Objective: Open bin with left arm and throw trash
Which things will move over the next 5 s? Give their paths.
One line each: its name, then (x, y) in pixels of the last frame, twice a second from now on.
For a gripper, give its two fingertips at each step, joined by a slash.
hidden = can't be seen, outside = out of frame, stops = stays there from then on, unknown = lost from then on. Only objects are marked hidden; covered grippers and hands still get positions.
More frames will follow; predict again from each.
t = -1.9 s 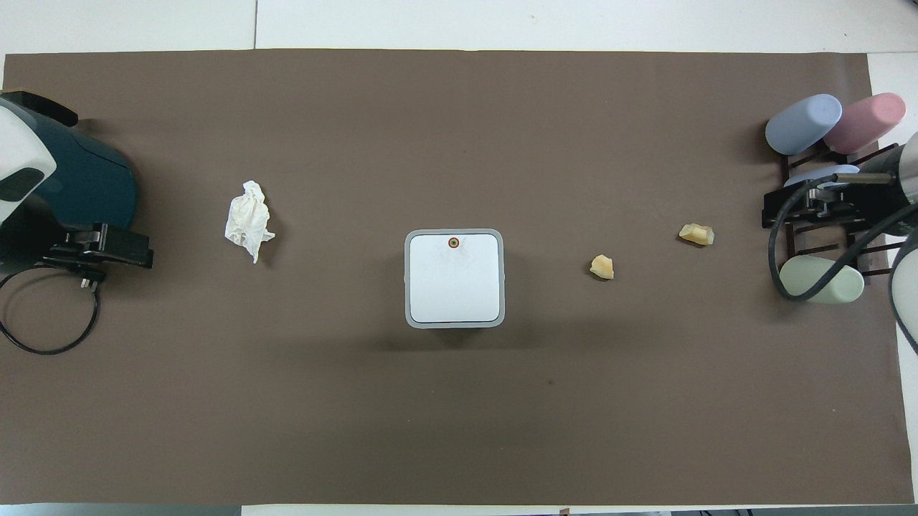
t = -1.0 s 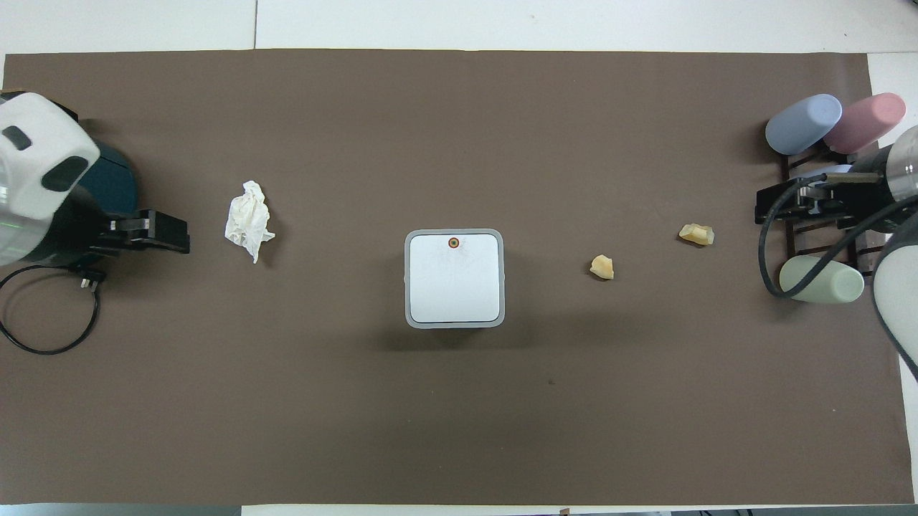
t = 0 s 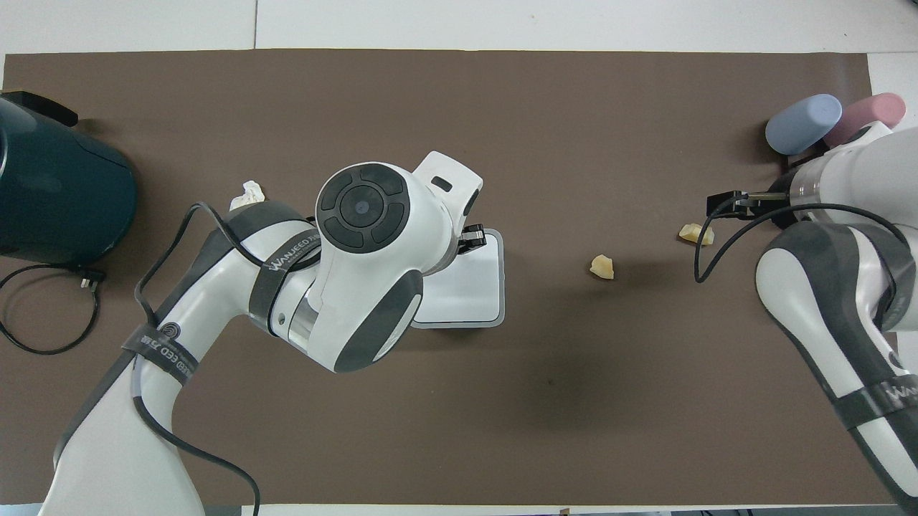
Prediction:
white bin lid: (455, 278) (455, 278) (455, 278) (455, 278) (455, 278) (455, 291) (455, 314) stops
oblong bread scrap: (697, 234) (697, 234) (697, 234) (697, 234) hidden hidden hidden hidden (483, 249) stops
robot's left gripper: (447, 248)/(446, 248) (452, 240)/(452, 240) (452, 244)/(451, 244) (453, 244)/(453, 244) (453, 244)/(453, 244) (430, 245)/(429, 245) (312, 232)/(300, 232) (261, 223)/(208, 213) (270, 228)/(221, 210) (262, 227)/(232, 215) (245, 219)/(245, 219)
robot's right gripper: (770, 214)/(711, 212) (735, 226)/(683, 224) (721, 234)/(682, 231) (701, 236)/(695, 236) (709, 240)/(703, 240) (710, 247)/(703, 247) (572, 267)/(565, 266) (478, 270)/(473, 270) (499, 264)/(462, 260) (613, 244)/(548, 240) (766, 219)/(697, 223)

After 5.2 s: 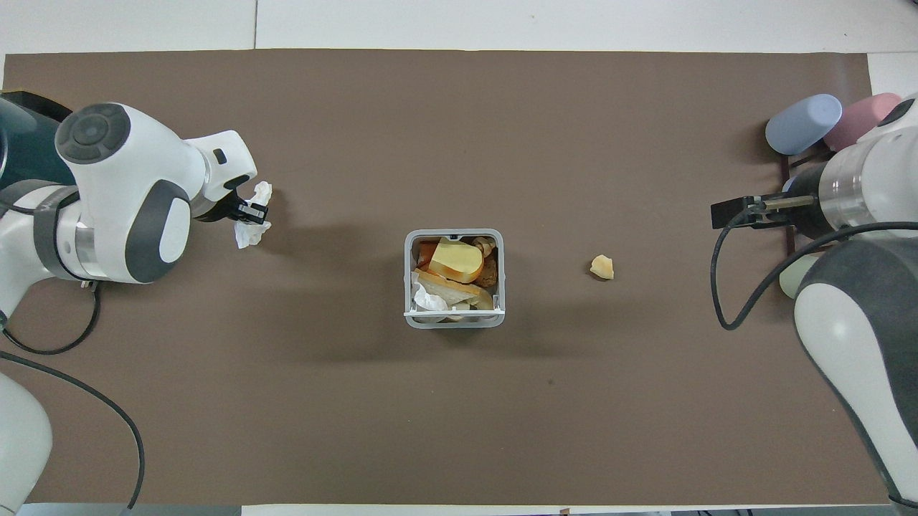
crumpled white tissue: (252, 216) (327, 202) (428, 258) (451, 279) stops
robot's left gripper: (247, 214)/(247, 214) (315, 192)/(314, 192) (425, 250)/(425, 250) (452, 285)/(451, 285) (456, 285)/(440, 285) (473, 279)/(417, 281) (381, 226)/(321, 236) (176, 224)/(108, 226) (147, 277)/(73, 276) (113, 254)/(33, 251) (124, 261)/(47, 259)
robot's right gripper: (791, 214)/(719, 220) (800, 212)/(726, 218) (743, 218)/(679, 225) (671, 244)/(618, 251) (640, 259)/(591, 263) (619, 266)/(596, 267) (594, 254)/(589, 254) (483, 258)/(478, 257) (458, 282)/(441, 276) (488, 296)/(431, 281) (502, 285)/(441, 272)

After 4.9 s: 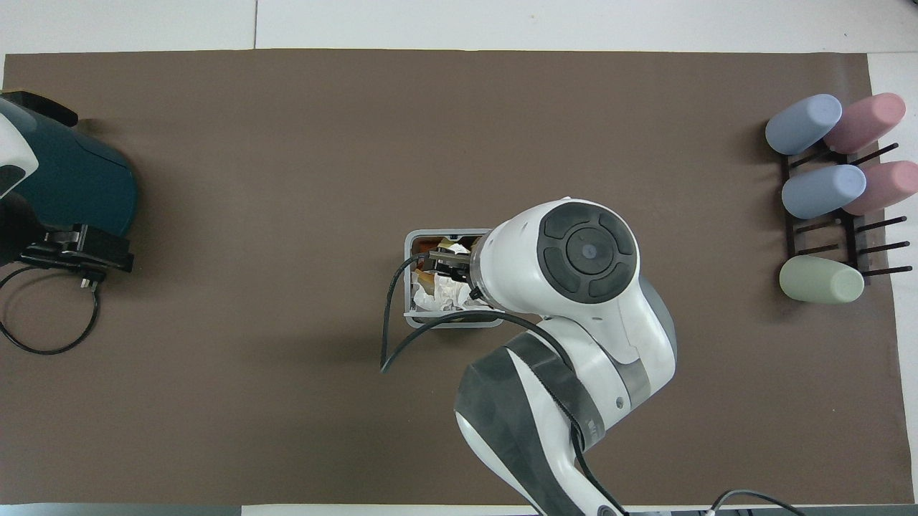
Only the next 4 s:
robot's right gripper: (506, 283)/(445, 270) (493, 288)/(432, 278) (565, 240)/(504, 232) (654, 214)/(592, 210) (731, 202)/(663, 200) (791, 203)/(716, 202) (810, 210)/(735, 210) stops

